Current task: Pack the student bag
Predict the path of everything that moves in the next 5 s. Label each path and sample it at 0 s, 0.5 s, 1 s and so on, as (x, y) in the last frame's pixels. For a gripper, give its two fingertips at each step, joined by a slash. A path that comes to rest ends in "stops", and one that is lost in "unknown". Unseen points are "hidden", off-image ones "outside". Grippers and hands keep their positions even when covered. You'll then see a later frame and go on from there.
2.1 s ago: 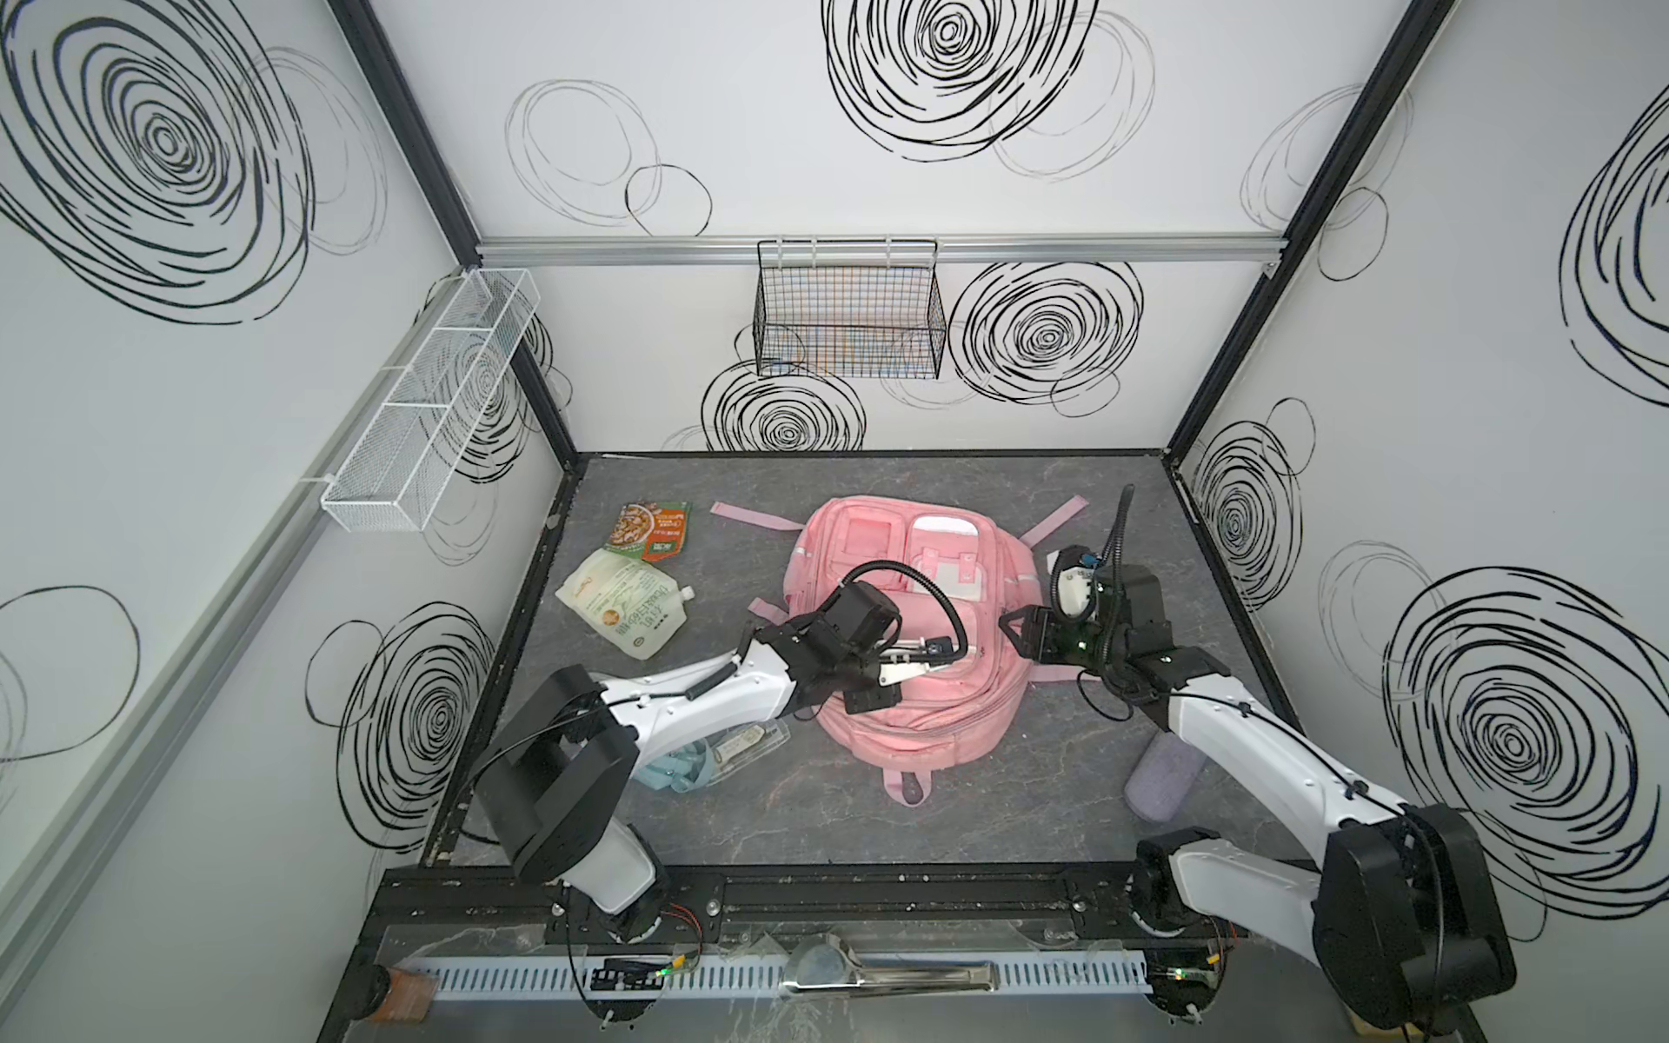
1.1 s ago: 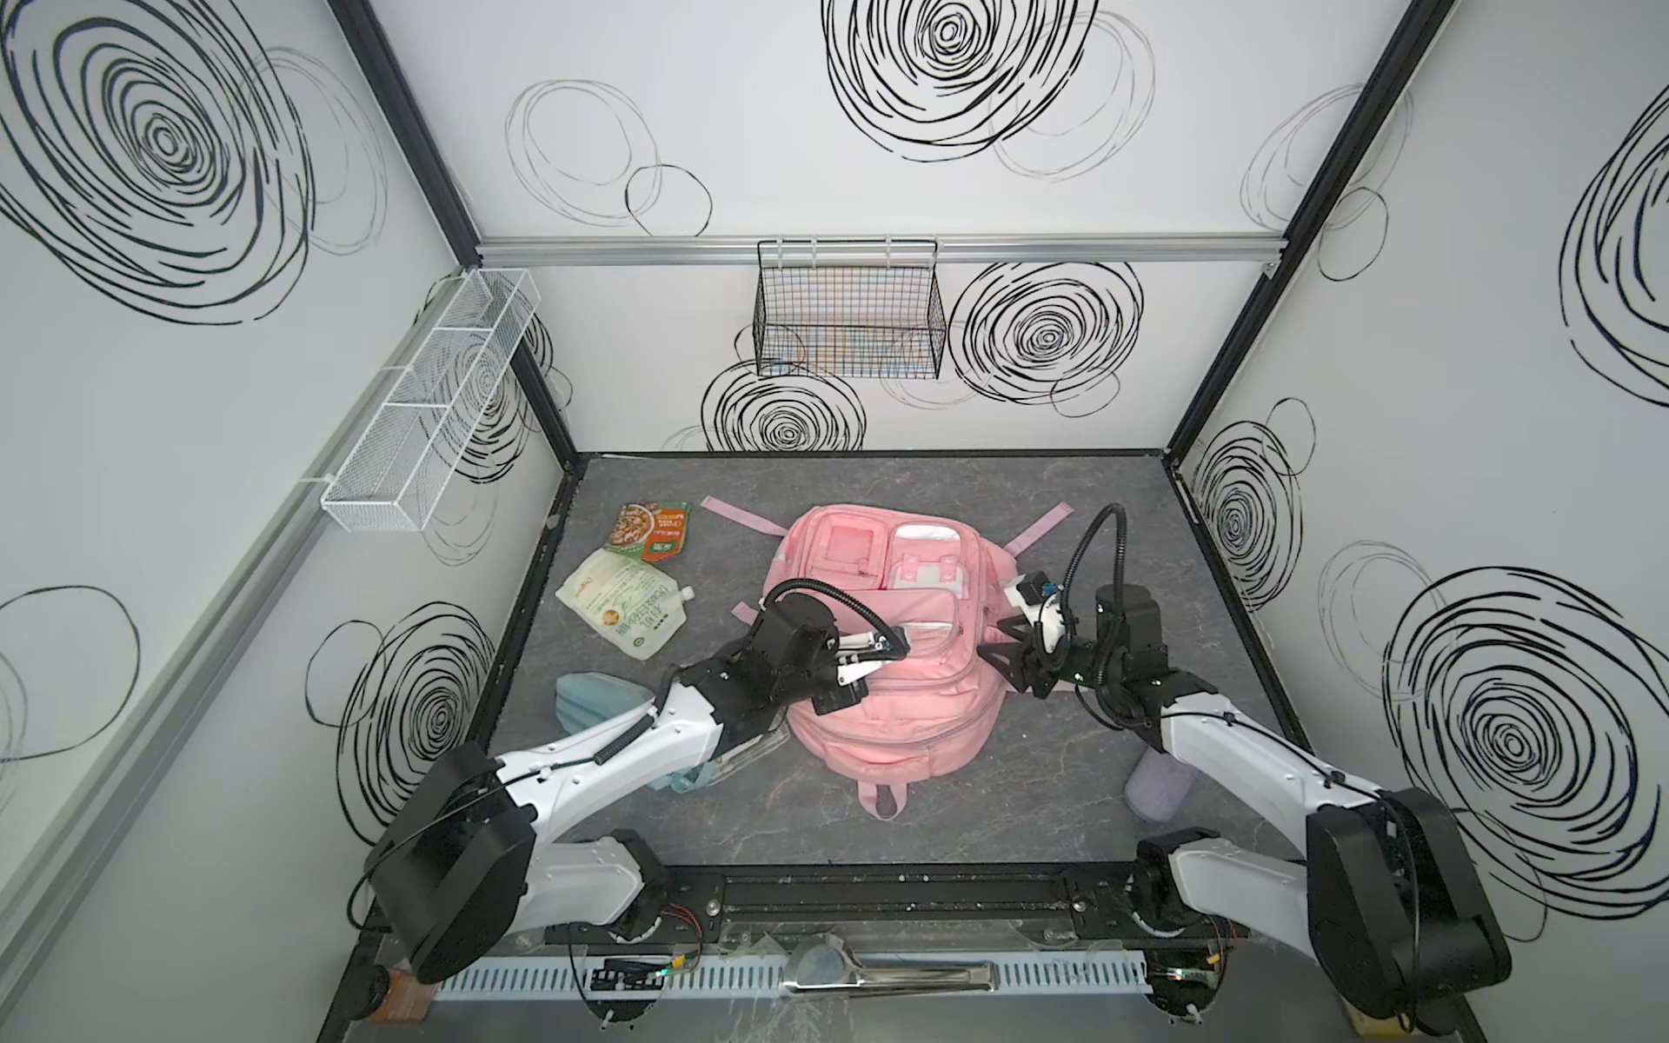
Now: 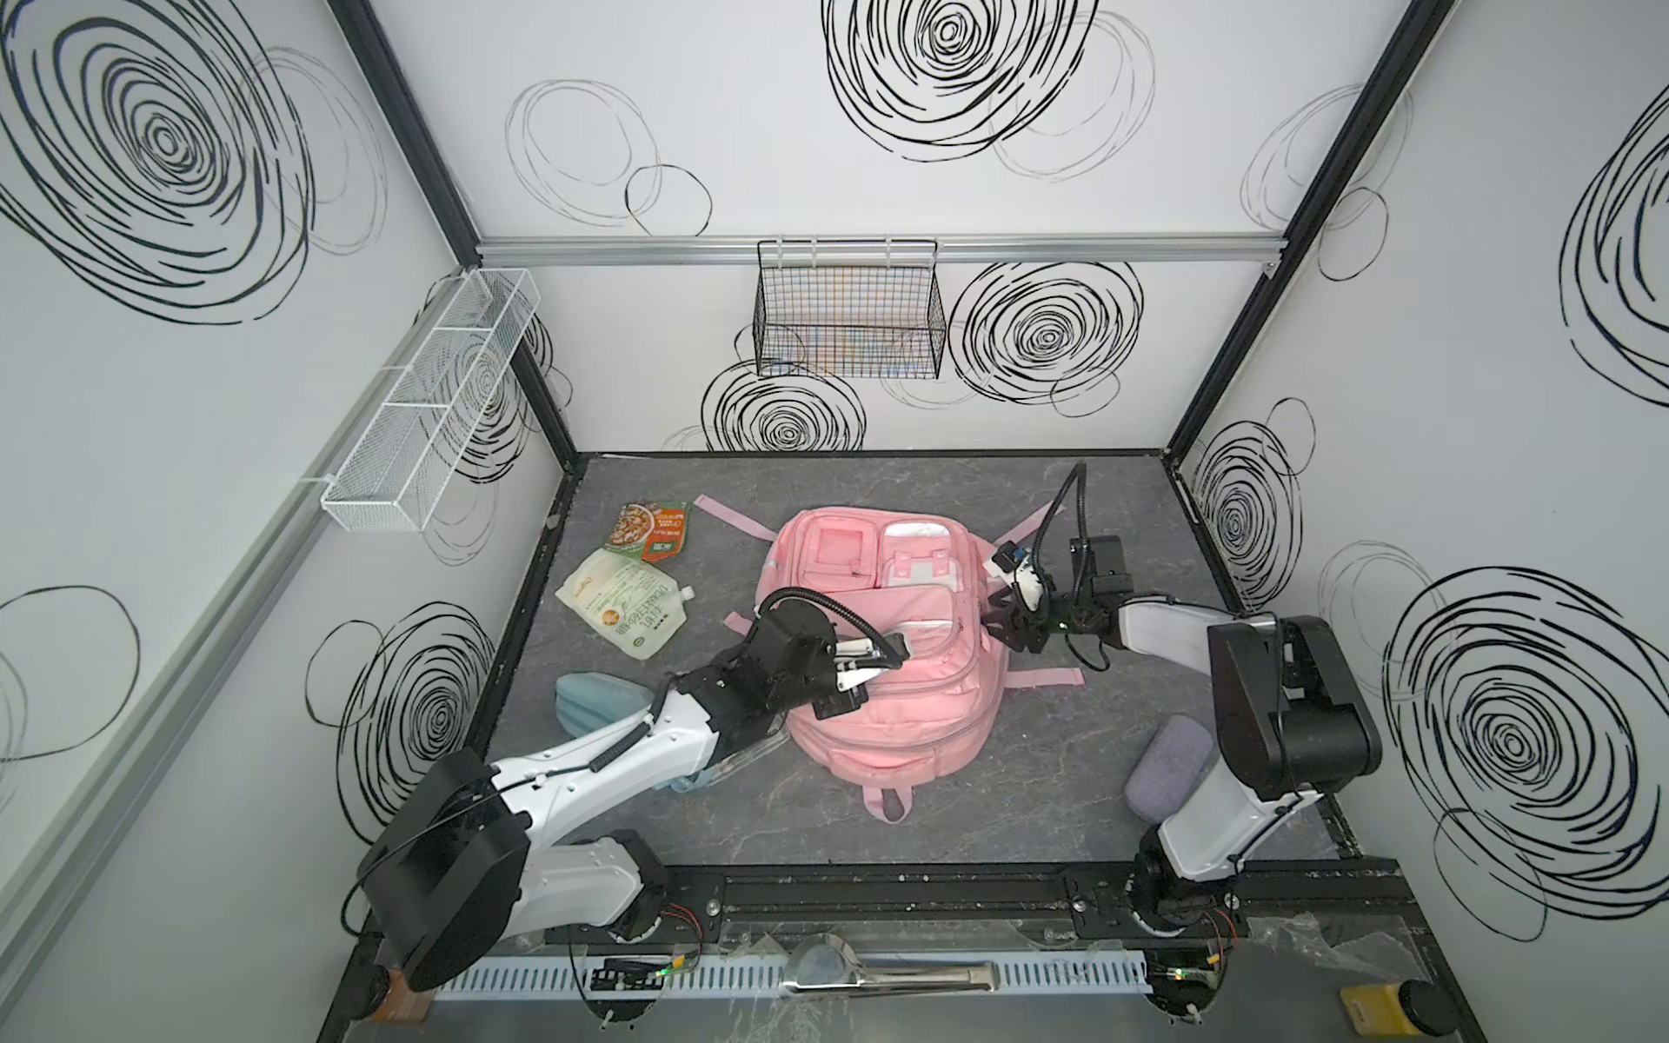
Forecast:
pink backpack: (884, 647) (884, 647) (884, 649) (884, 649) (895, 637) (909, 620) (914, 611) (912, 608) (907, 602) (905, 591) (909, 583)
robot's left gripper: (880, 656)/(881, 658) (880, 656)/(881, 658) (883, 660)/(884, 662) (882, 658)/(883, 661) (884, 651)/(885, 653) (897, 611)/(898, 613) (886, 587)/(888, 588) (904, 591)/(906, 592) (920, 573)/(923, 573) (937, 543)/(938, 542) (945, 525)/(946, 524)
robot's right gripper: (973, 624)/(986, 602) (974, 621)/(987, 598) (970, 617)/(977, 591) (974, 617)/(977, 604) (983, 595)/(983, 595) (1010, 580)/(1010, 580) (995, 586)/(995, 586) (951, 631)/(951, 631) (941, 625)/(941, 625) (919, 643)/(919, 643) (901, 645)/(902, 645)

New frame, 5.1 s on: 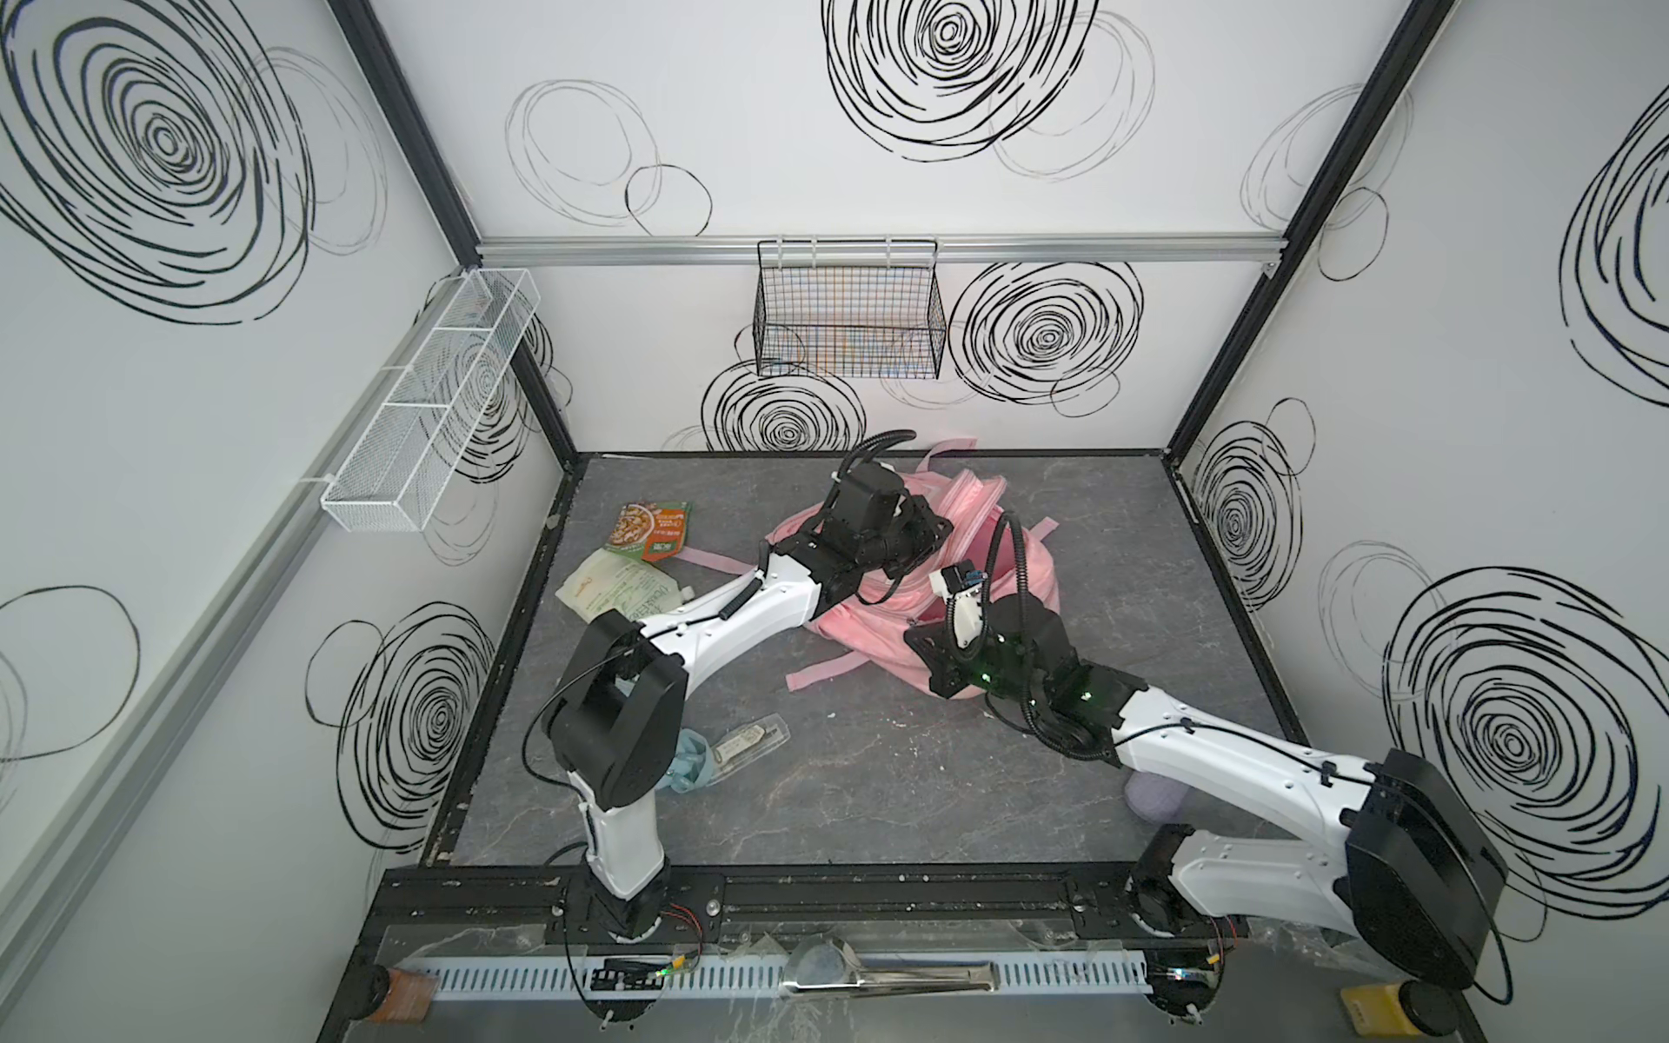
pink backpack: (910, 581) (909, 572) (917, 567) (949, 572) (935, 587) stops
light blue pencil pouch: (639, 733) (639, 733) (639, 733) (639, 733) (639, 733) (639, 733) (639, 733) (639, 733) (637, 728) (642, 724) (638, 695)
robot's left gripper: (947, 523)/(948, 521) (946, 516)/(948, 515) (950, 516)/(951, 515) (980, 534)/(982, 533) (968, 541)/(981, 544) (746, 474)/(789, 481) (557, 568)/(616, 545) (524, 583)/(586, 556) (522, 588)/(584, 562) (526, 585)/(587, 561) (538, 580)/(597, 560)
robot's right gripper: (901, 640)/(901, 640) (888, 625)/(888, 625) (889, 632)/(895, 628) (939, 683)/(961, 662) (908, 714)/(925, 677) (818, 737)/(832, 691) (664, 766)/(680, 714) (611, 783)/(630, 730) (609, 753)/(634, 706) (621, 730)/(651, 687) (635, 716)/(638, 712)

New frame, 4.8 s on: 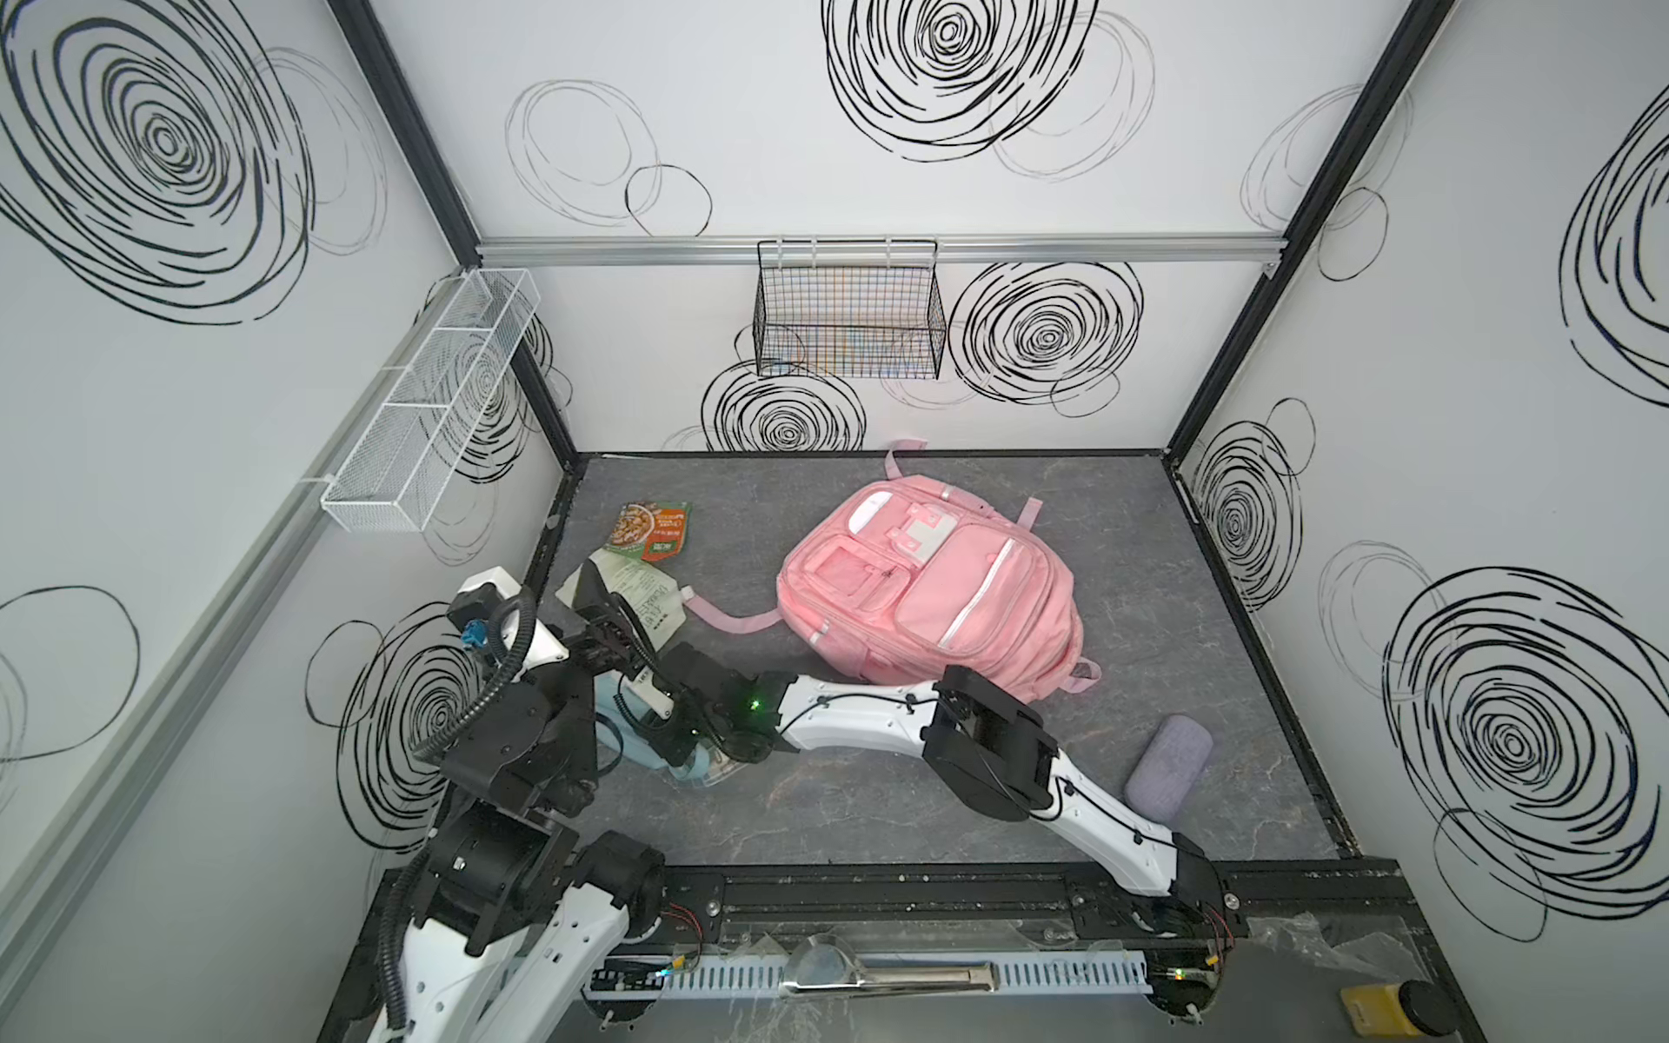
light blue pencil pouch: (639, 722) (704, 628) (1043, 485) (1213, 503) (1190, 512) (1167, 521) (1115, 547) (1058, 587) (1004, 624) (975, 639) hidden
robot's left gripper: (534, 583)/(595, 561) (540, 542)/(596, 530) (850, 540)/(892, 558) (991, 579)/(1026, 599) (993, 602)/(1025, 622) (1002, 607)/(1003, 607) (963, 549)/(965, 550) (972, 555)/(974, 556) (981, 561)/(983, 562) stops
robot's right gripper: (637, 726)/(645, 717) (679, 618)/(682, 616) (1043, 520)/(1047, 520) (1190, 537)/(1195, 538) (1161, 552)/(1166, 553) (1148, 556)/(1152, 557) (1108, 573)/(1112, 574) (1065, 597)/(1066, 599) (979, 596)/(981, 598) (943, 592)/(943, 594) (915, 575)/(915, 577)

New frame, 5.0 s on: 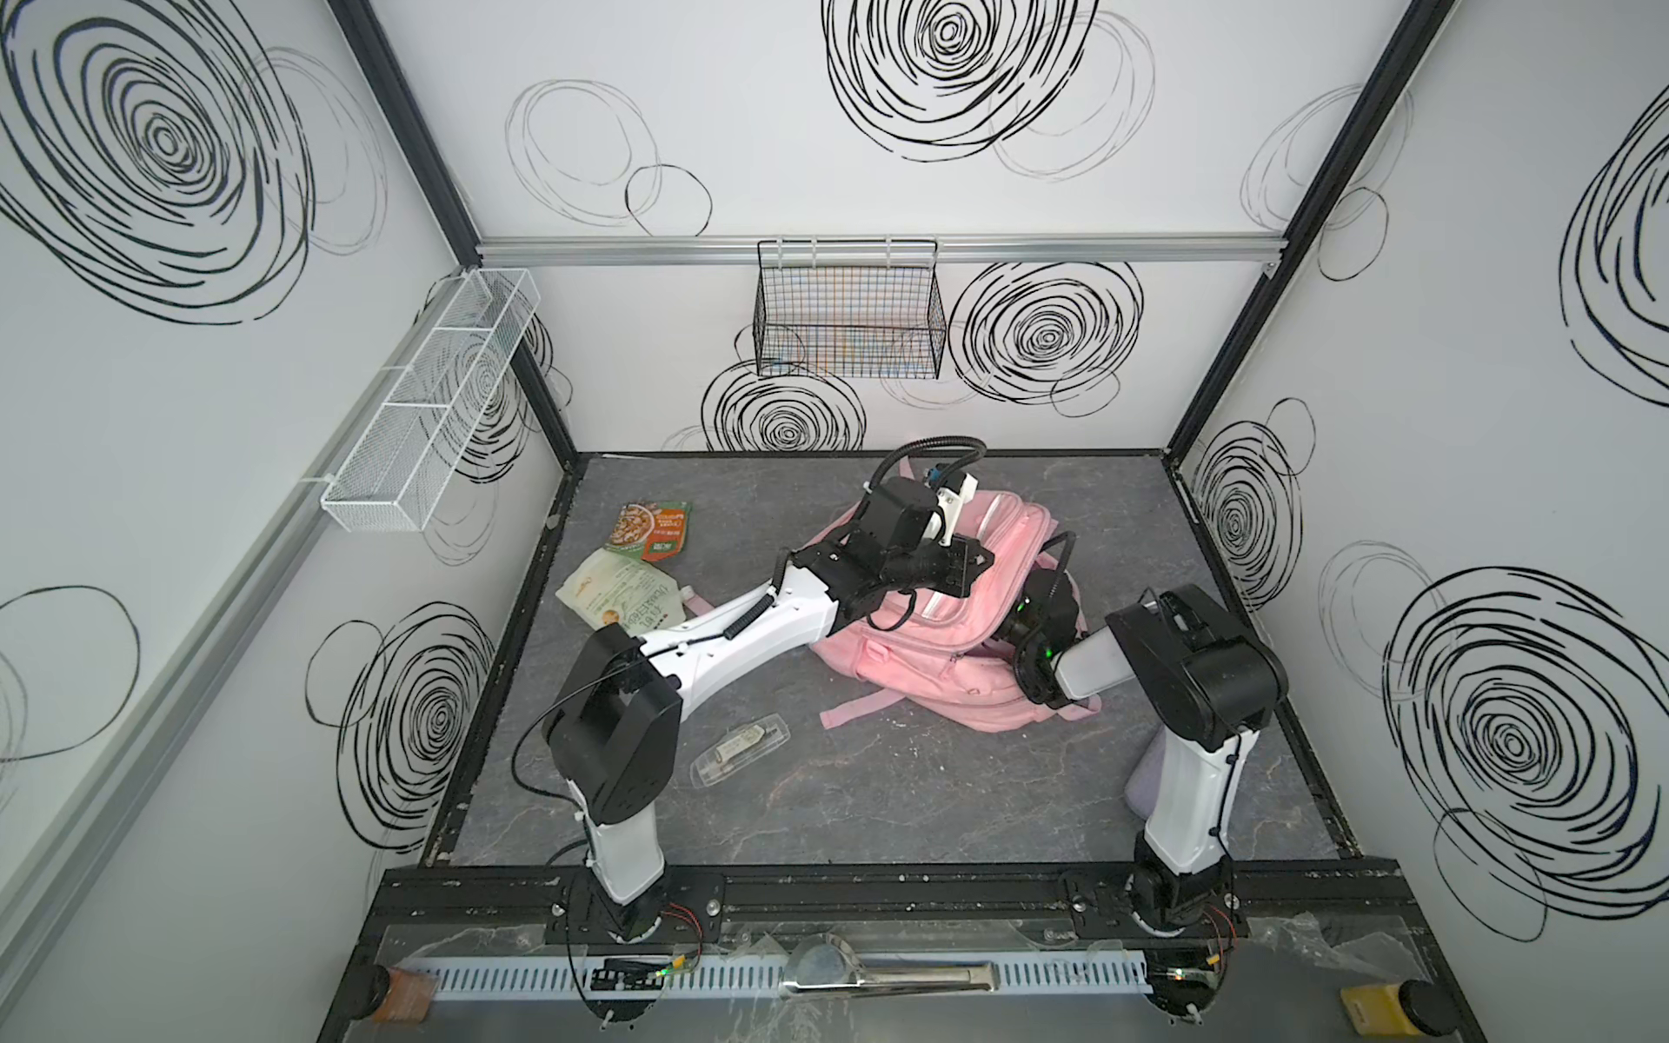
purple glasses case: (1168, 767) (1168, 767) (1168, 767) (1168, 767) (1168, 767) (1168, 767) (1168, 767) (1168, 767) (1158, 761) (1137, 748) (1105, 706)
robot's left gripper: (994, 559)/(996, 559) (982, 545)/(984, 545) (975, 556)/(977, 556) (973, 575)/(974, 576) (942, 554)/(944, 554) stops
robot's right gripper: (915, 575)/(915, 577) (923, 557)/(941, 586) (975, 581)/(1003, 608) (1097, 586)/(1145, 622) (1151, 637)/(1207, 689) (1170, 659)/(1223, 720) (1167, 697)/(1214, 761) (1159, 711)/(1204, 773) (1164, 720)/(1196, 764) (1151, 706)/(1175, 745) (1129, 670)/(1151, 707)

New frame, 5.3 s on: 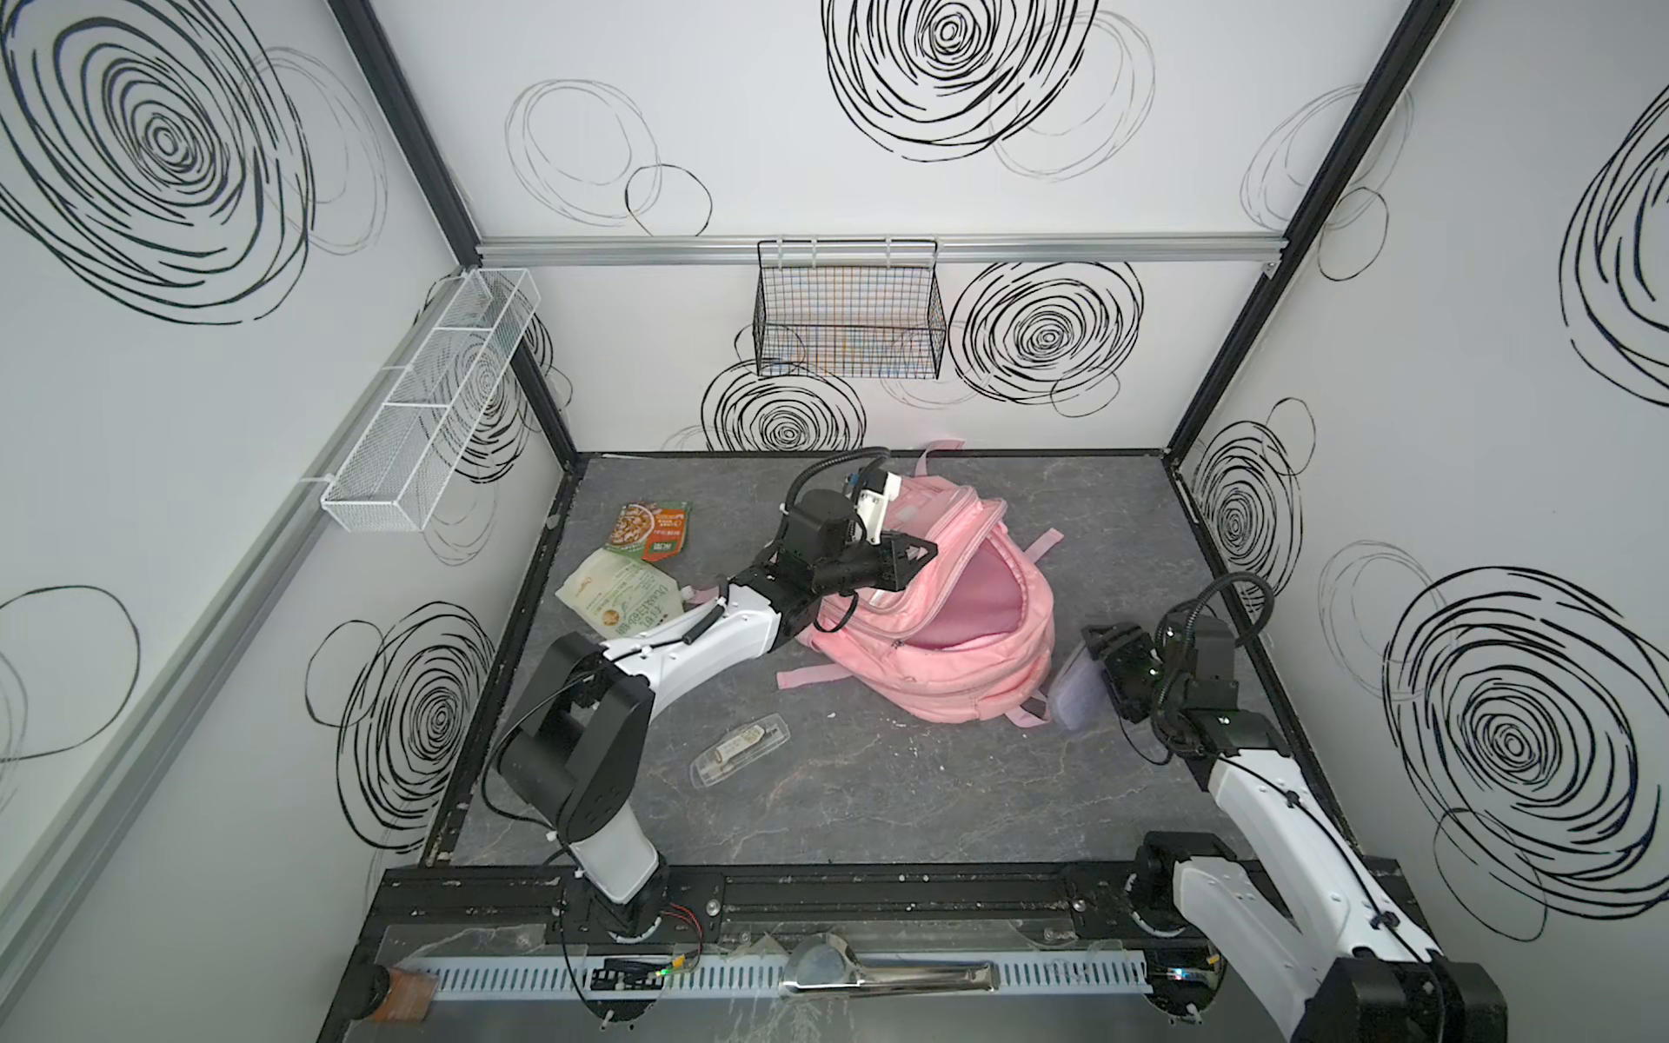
purple glasses case: (1088, 683) (997, 616) (971, 619) (960, 623) (960, 625) (963, 625) (968, 623) (968, 618) (970, 621) hidden hidden
robot's left gripper: (933, 549)/(934, 549) (935, 551)/(936, 551) (936, 551)/(937, 551) (936, 551)/(937, 551) (936, 551)/(938, 551) (938, 552)/(939, 552) (939, 553)/(941, 553) (941, 557)/(942, 557) (935, 554)/(956, 554) (902, 540)/(927, 582) (917, 625)/(918, 676)
robot's right gripper: (1082, 629)/(1097, 663) (992, 563)/(1006, 594) (976, 555)/(996, 599) (973, 576)/(986, 599) (944, 613)/(958, 635) (944, 594)/(963, 614) (901, 665)/(928, 668) (882, 649)/(913, 652) (903, 657)/(908, 657) (931, 658)/(934, 659) (922, 661)/(925, 662)

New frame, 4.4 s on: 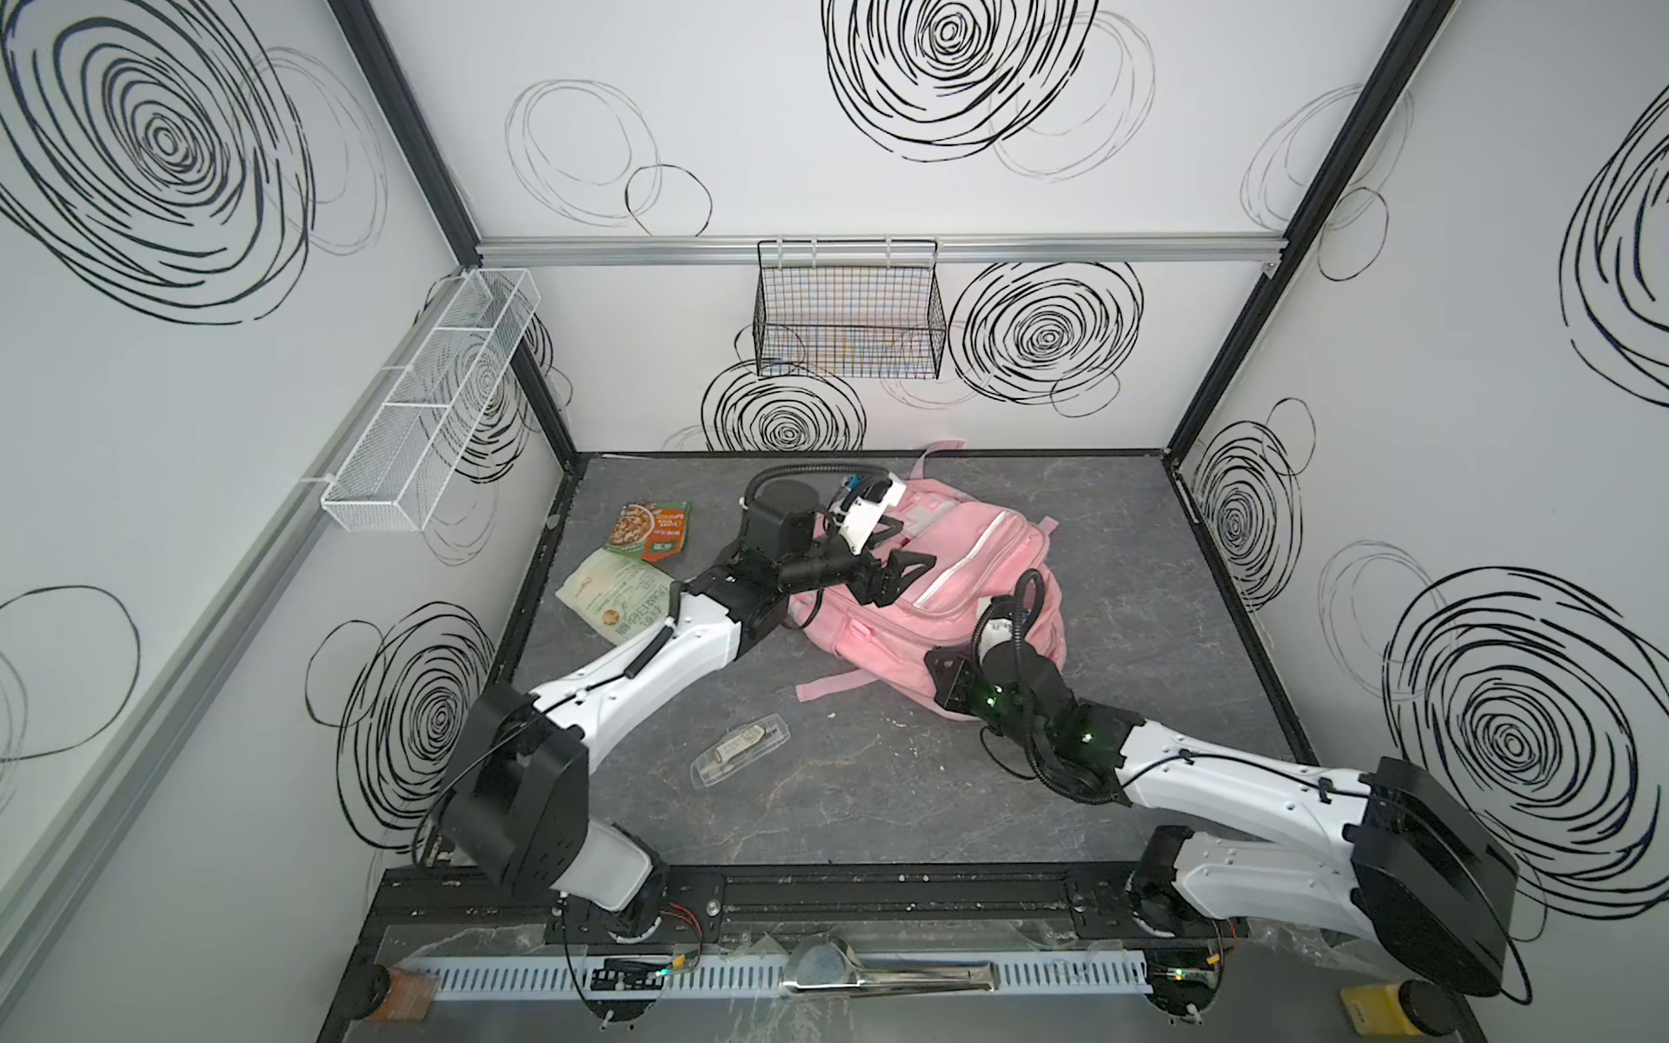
robot's left gripper: (904, 529)/(933, 563) (917, 627)/(919, 679) (915, 637)/(915, 654) (918, 649)/(918, 651) (918, 652)/(918, 654) (917, 654)/(917, 656) (911, 652)/(911, 654) (916, 651)/(916, 653) (914, 642)/(914, 645) (946, 632)/(945, 667) (948, 650)/(947, 683)
robot's right gripper: (927, 656)/(930, 657) (923, 661)/(926, 661) (922, 666)/(925, 666) (916, 656)/(939, 655) (918, 671)/(932, 669) (914, 666)/(929, 665) (915, 664)/(920, 664) (952, 667)/(953, 667) (999, 652)/(1000, 652) (958, 672)/(959, 672) (956, 671)/(957, 671)

